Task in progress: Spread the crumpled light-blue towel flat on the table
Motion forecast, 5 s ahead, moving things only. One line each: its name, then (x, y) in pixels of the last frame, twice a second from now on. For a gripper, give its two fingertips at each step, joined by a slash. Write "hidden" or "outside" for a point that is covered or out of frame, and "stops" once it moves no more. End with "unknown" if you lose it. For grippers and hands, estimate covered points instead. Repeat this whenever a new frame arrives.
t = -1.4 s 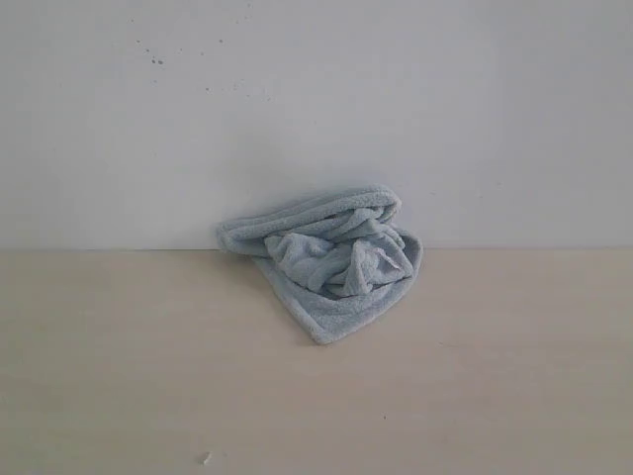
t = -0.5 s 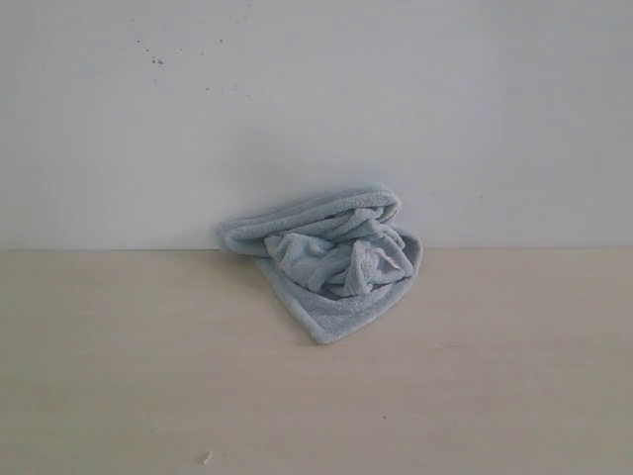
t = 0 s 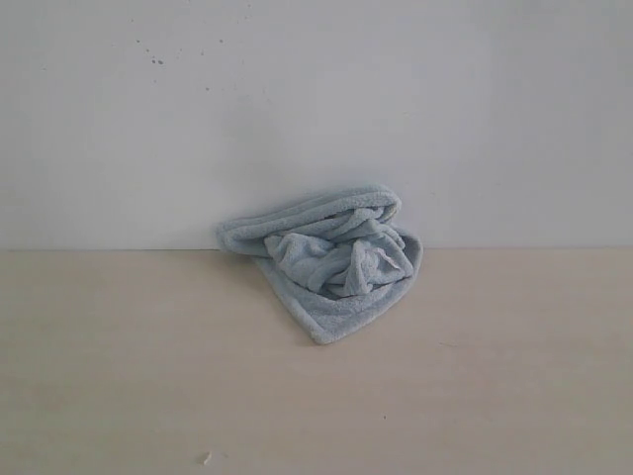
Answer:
robot's right gripper: outside outside (543, 317)/(544, 316) (484, 316)/(484, 316) (417, 180)/(418, 180) (458, 142)/(459, 142) (540, 278)/(540, 278) (629, 84)/(630, 84) (455, 359)/(455, 359) (409, 232)/(456, 221) (385, 209)/(420, 218)

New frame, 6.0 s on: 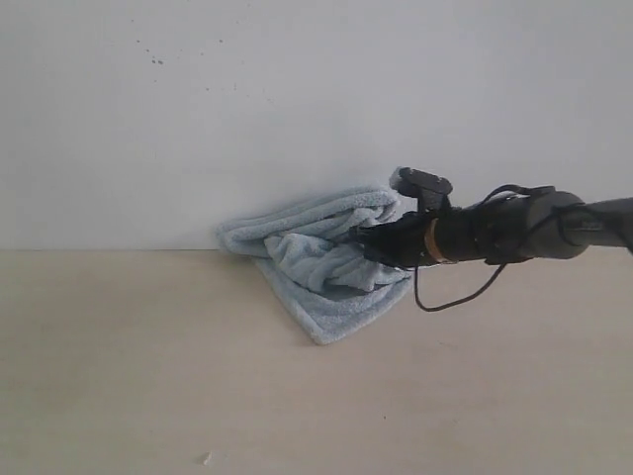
light-blue towel: (329, 259) (409, 303) (489, 347) (511, 367) (519, 381) (480, 398) stops
robot's right gripper: (366, 251)/(367, 251) (527, 151)/(529, 151) outside outside outside outside outside (561, 450)/(600, 411) (513, 439)/(551, 395) outside outside

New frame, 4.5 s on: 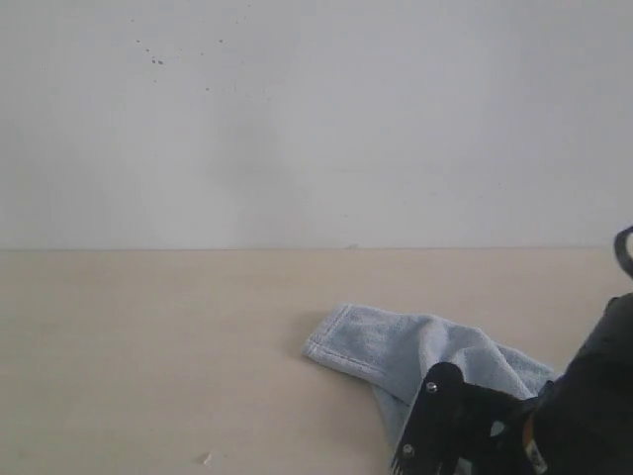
robot's right gripper: outside outside outside (480, 414)/(481, 414) outside outside outside outside outside outside/(533, 473) outside

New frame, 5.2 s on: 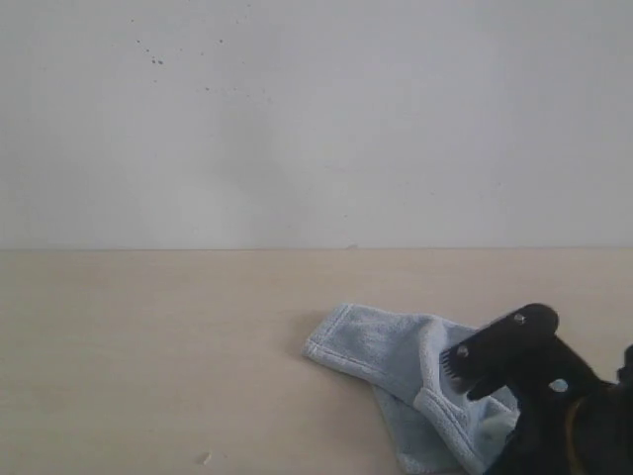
light-blue towel: (480, 400) (480, 400) (480, 400) (480, 400) (480, 400) (480, 400) (480, 400) (480, 400) (480, 400) (477, 401) (416, 402)
robot's left gripper: outside outside outside outside outside outside (262, 288)/(294, 306) (315, 323)/(345, 342) (317, 335)/(346, 354) (330, 339)/(334, 342) (231, 261)/(235, 264)
robot's right gripper: (521, 463)/(523, 462) outside stops

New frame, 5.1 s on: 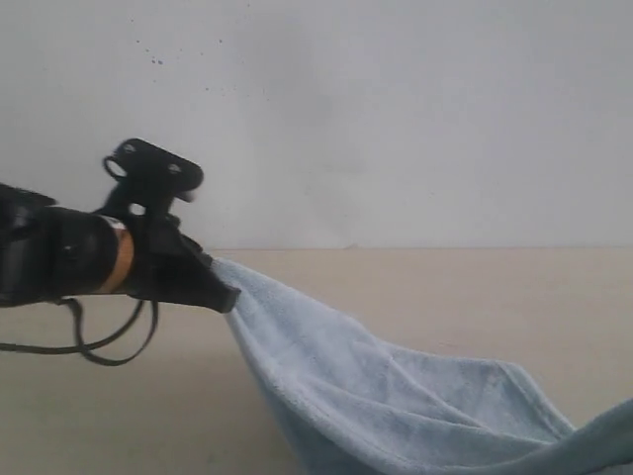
light-blue towel: (401, 403) (263, 428) (153, 447) (160, 449) (188, 455) stops
robot's left gripper: (197, 259)/(202, 262) outside outside outside outside outside outside stops
robot's right gripper: outside outside (484, 340)/(485, 338) outside outside outside/(590, 449) outside/(551, 450) outside/(444, 472) outside outside outside

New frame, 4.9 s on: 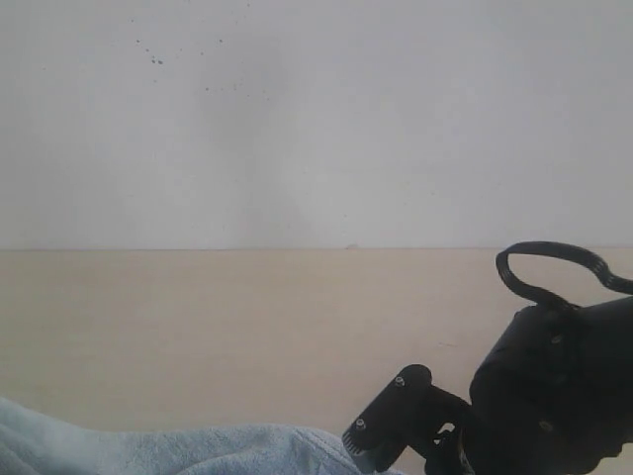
light-blue towel: (188, 455) (188, 455) (203, 455) (204, 455) (209, 455) (213, 455) stops
robot's right gripper: outside outside outside outside (608, 430)/(612, 428) outside (401, 462)/(431, 428) outside outside outside outside

